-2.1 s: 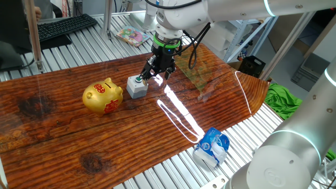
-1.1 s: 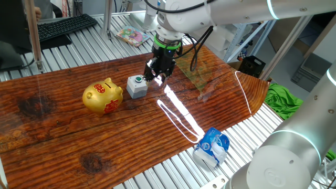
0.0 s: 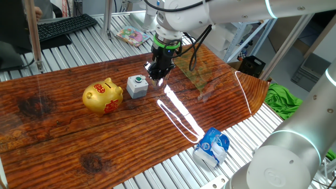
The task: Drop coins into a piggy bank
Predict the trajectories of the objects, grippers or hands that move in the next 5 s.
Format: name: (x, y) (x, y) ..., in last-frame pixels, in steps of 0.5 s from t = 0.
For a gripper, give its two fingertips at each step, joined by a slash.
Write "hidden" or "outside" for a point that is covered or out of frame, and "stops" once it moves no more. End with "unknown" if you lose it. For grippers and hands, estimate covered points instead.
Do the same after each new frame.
gripper: (154, 84)/(154, 84) (154, 84)/(154, 84) (152, 81)/(152, 81) (151, 78)/(151, 78) (148, 75)/(148, 75) (147, 72)/(147, 72) (145, 72)/(145, 72) stops

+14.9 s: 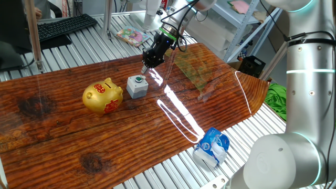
gripper: (142, 74)/(142, 74) (142, 73)/(142, 73) (142, 74)/(142, 74) (142, 74)/(143, 74) (139, 72)/(145, 75) (143, 75)/(146, 76) (145, 77)/(148, 79) (145, 77)/(148, 79) stops

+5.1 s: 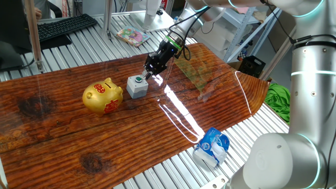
small silver coin: (143, 77) (143, 77) (143, 77) (142, 77) (141, 75) (140, 71) (135, 67) (128, 67) (122, 70) (117, 73) (115, 73)
gripper: (142, 78)/(145, 80) (142, 78)/(144, 80) (142, 78)/(143, 79) (142, 76)/(142, 77) (141, 75)/(141, 75) (140, 70)/(140, 70) (134, 68)/(134, 68) (125, 68)/(125, 68) (120, 70)/(120, 70) (116, 72)/(116, 72) (116, 73)/(116, 73)

